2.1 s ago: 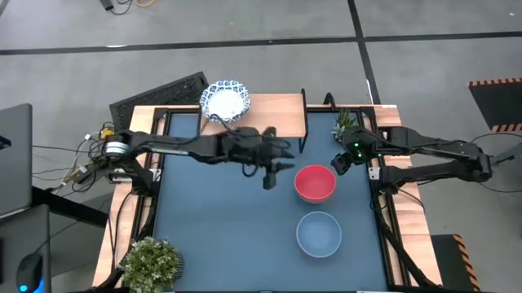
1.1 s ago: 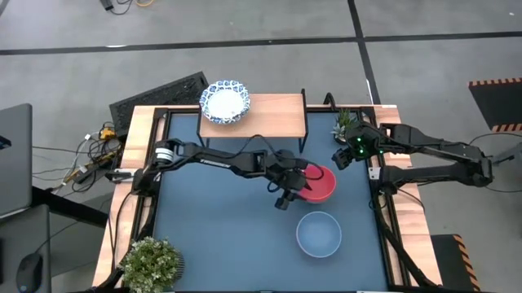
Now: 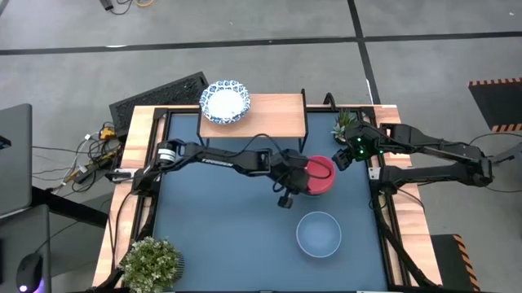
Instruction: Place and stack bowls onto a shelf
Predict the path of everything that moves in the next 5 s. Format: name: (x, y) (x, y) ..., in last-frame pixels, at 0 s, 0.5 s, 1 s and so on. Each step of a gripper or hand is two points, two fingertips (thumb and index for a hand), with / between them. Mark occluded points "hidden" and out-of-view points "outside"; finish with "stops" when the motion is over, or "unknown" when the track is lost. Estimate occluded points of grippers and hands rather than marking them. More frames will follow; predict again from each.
red bowl: (315, 174) (301, 148) (287, 122) (276, 101) (272, 104) stops
robot's left gripper: (311, 192)/(311, 192) (300, 172)/(300, 172) (292, 136)/(292, 136) (279, 119)/(279, 119) (275, 125)/(275, 125) (275, 123)/(275, 126) (280, 113)/(281, 123) (298, 158)/(292, 168) (306, 183)/(299, 191) (303, 187)/(297, 193) (298, 190)/(298, 190)
robot's right gripper: (332, 159)/(340, 154) (333, 153)/(343, 149) (337, 146)/(347, 143) stops

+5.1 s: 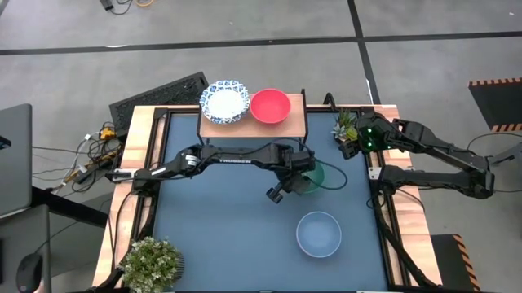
green bowl: (305, 175) (301, 165) (286, 126) (272, 86) (272, 94) (271, 99) stops
robot's left gripper: (295, 190)/(295, 190) (291, 182)/(291, 182) (286, 121)/(286, 121) (272, 107)/(272, 108) (271, 114)/(271, 114) (270, 119)/(270, 119) (271, 114)/(271, 118) (272, 106)/(271, 115) (276, 113)/(276, 114) (301, 155)/(301, 155) (311, 183)/(310, 190)

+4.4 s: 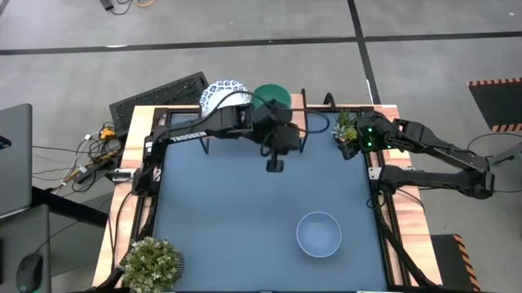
blue bowl: (319, 234) (319, 234) (319, 234) (319, 234) (319, 234) (315, 233) (303, 230) (299, 217) (294, 204) (293, 199) (294, 200)
pink bowl: hidden hidden hidden hidden hidden hidden (304, 233) (299, 220) (295, 206) (293, 201) (294, 202)
robot's left gripper: (298, 146)/(298, 147) (310, 180)/(308, 186) (313, 197)/(313, 205) (315, 202)/(315, 209) (313, 210)/(313, 217) (308, 214)/(308, 218) (306, 212)/(306, 212) (297, 196)/(297, 196) (289, 183)/(289, 183) (289, 180)/(290, 184) (285, 173)/(283, 184)

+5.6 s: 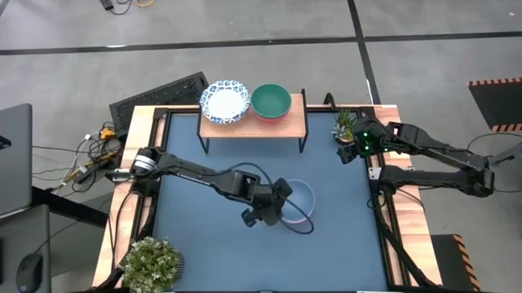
blue bowl: (294, 200) (294, 197) (294, 193) (299, 184) (291, 130) (276, 92) (271, 88) (273, 95) stops
robot's left gripper: (282, 206)/(275, 212) (279, 203)/(273, 208) (276, 203)/(276, 204) (284, 200)/(284, 200) (292, 152)/(292, 152) (280, 107)/(280, 107) (270, 108)/(271, 108) (272, 111)/(272, 111) (273, 107)/(273, 111) (275, 92)/(276, 99) (292, 93)/(293, 94)

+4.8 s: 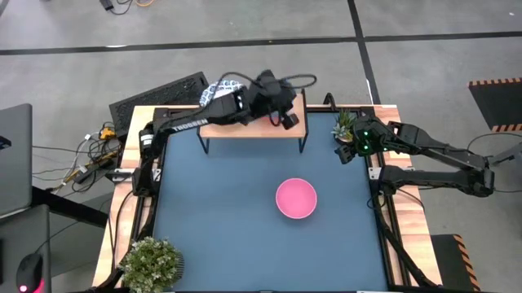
pink bowl: (296, 199) (296, 199) (296, 199) (296, 199) (296, 199) (295, 199) (296, 195) (303, 175) (289, 106) (271, 78) (274, 86)
human hand: outside outside outside outside (76, 7)/(73, 12) (179, 24)/(176, 31) (284, 36)/(280, 43) (424, 9)/(426, 15) outside outside outside
robot's left gripper: (293, 89)/(294, 92) (289, 99)/(289, 99) (291, 109)/(291, 109) (290, 176)/(287, 183) (292, 206)/(285, 216) (286, 209)/(280, 218) (287, 212)/(287, 213) (297, 208)/(297, 208) (292, 130)/(292, 130) (272, 101)/(272, 101) (272, 108)/(272, 108)

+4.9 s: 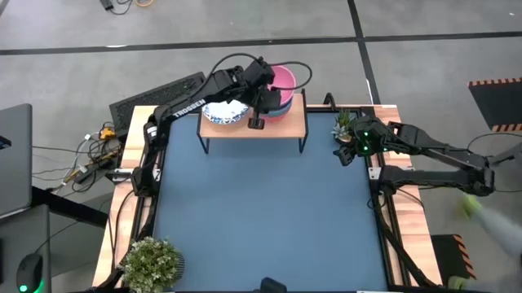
robot's left gripper: (274, 107)/(274, 107) (274, 106)/(273, 108) (272, 100)/(271, 107) (278, 103)/(279, 112) (234, 119)/(235, 130) (212, 160)/(212, 168) (206, 179)/(204, 186) (204, 184)/(202, 191) stops
robot's right gripper: (333, 153)/(341, 148) (333, 153)/(341, 148) (333, 153)/(341, 148) (334, 155)/(342, 149) (335, 142)/(335, 129) (360, 150)/(359, 138) (345, 156)/(344, 144) (332, 164)/(330, 152) (328, 169)/(327, 158) stops

